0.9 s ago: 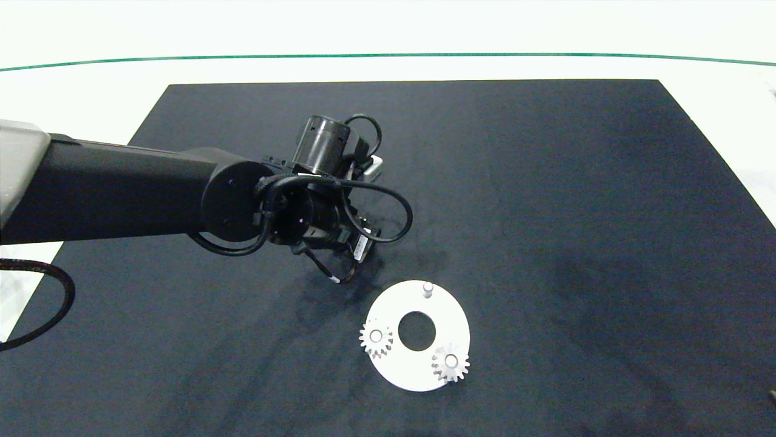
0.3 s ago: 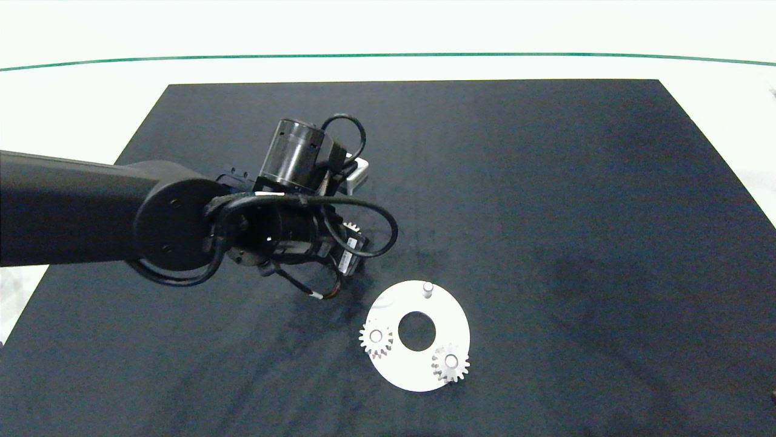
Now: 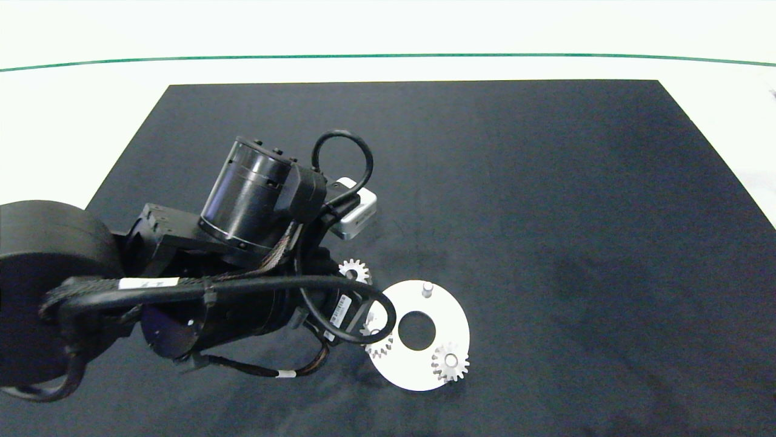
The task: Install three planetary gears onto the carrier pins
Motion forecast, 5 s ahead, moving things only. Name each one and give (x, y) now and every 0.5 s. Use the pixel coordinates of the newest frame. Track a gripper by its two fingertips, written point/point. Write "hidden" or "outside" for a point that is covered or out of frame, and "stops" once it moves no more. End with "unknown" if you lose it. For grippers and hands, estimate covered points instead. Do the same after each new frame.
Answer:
small silver gear: (353, 274) (394, 278) (424, 274) (431, 284) (431, 283) (424, 277) (420, 274) (422, 278) (423, 281) stops
robot's left gripper: (348, 277)/(359, 286) (390, 279)/(401, 290) (419, 276)/(429, 287) (426, 284)/(436, 295) (426, 281)/(436, 292) (416, 277)/(427, 287) (415, 275)/(426, 285) (417, 277)/(427, 288) (419, 278)/(430, 288) (400, 259)/(452, 311) (398, 261)/(450, 313)

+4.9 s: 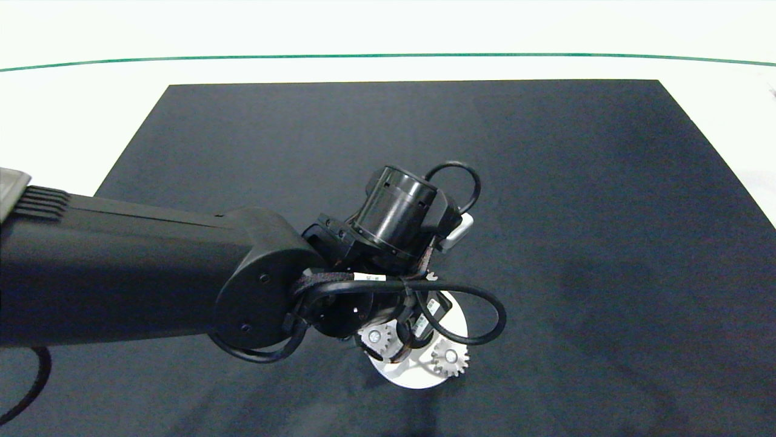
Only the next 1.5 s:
robot's left gripper: (398, 261)/(451, 313) (362, 246)/(418, 297) (152, 201)/(232, 235) outside/(44, 306)

